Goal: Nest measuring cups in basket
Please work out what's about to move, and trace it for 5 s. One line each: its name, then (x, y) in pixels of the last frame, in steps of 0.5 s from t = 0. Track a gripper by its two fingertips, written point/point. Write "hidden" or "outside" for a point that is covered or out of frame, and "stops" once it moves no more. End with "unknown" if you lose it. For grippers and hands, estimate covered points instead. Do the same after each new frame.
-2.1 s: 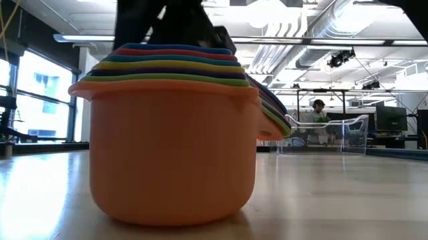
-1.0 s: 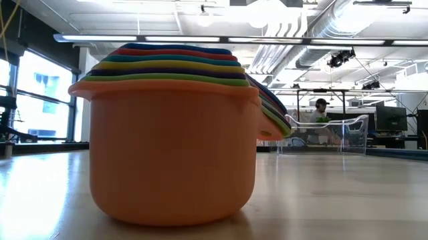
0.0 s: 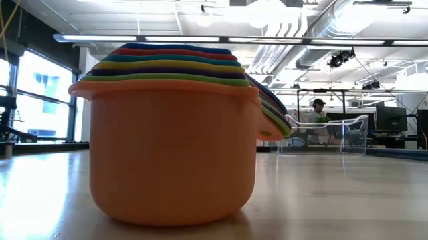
stack of colorful nested measuring cups: (177, 133) (177, 133) (177, 133) (177, 133) (178, 133) (204, 134) (252, 135) (278, 136) stops
robot's left gripper: outside outside (33, 28)/outside (87, 81)/outside (18, 77)/outside (116, 164)/outside (209, 149)/(188, 163) (224, 150)/(210, 159) outside outside outside

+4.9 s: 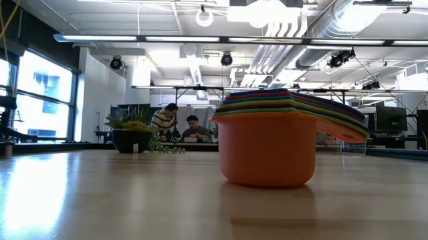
robot's left gripper: outside (172, 9)/(172, 0) (142, 20)/(142, 10) (118, 28)/(114, 16) (104, 45)/(98, 33) (105, 73)/(99, 64) (106, 75)/(99, 70) stops
robot's right gripper: outside outside outside outside outside outside outside outside outside (305, 20)/(294, 30) (318, 66)/(295, 77)

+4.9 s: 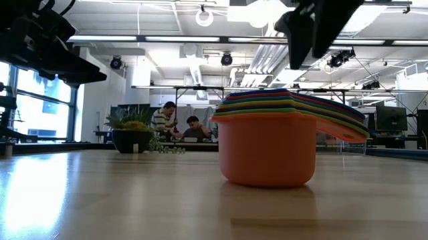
stack of colorful nested measuring cups: (278, 136) (278, 136) (278, 136) (278, 136) (276, 136) (270, 136) (261, 136) (255, 135) (249, 134) (241, 132) (237, 130)
robot's right gripper: (313, 58)/(294, 69) (325, 76)/(295, 91) (329, 95)/(295, 109) (326, 125)/(294, 131) (324, 155)/(295, 152) (317, 144)/(295, 145) (313, 144)/(298, 144) (305, 143)/(296, 143) (302, 141)/(296, 143) (286, 138)/(285, 139) (272, 134)/(277, 136)

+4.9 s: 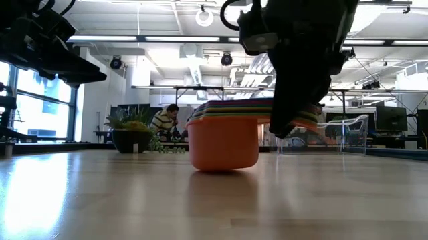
stack of colorful nested measuring cups: (237, 131) (235, 128) (233, 125) (234, 123) (238, 118) (252, 107) (268, 92) (286, 77) (300, 94) (303, 112) (302, 126)
robot's right gripper: (274, 135)/(278, 137) (266, 132)/(272, 134) (258, 129)/(267, 131) (247, 125)/(258, 128) (248, 120)/(261, 122) (258, 107)/(270, 109) (275, 87)/(285, 88) (291, 75)/(299, 75) (305, 93)/(313, 93) (310, 111)/(317, 112) (308, 126)/(313, 126)

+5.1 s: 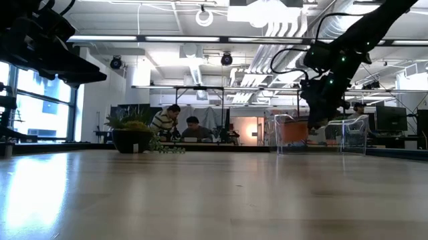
stack of colorful nested measuring cups: (302, 128) (302, 134) (303, 141) stops
robot's right gripper: (308, 128)/(313, 128) (310, 135)/(316, 135) (308, 135)/(317, 135) (285, 101)/(294, 107) (247, 39)/(251, 54) (273, 17)/(270, 35) (330, 26)/(316, 45) (340, 51)/(325, 65) (335, 76)/(325, 90) stops

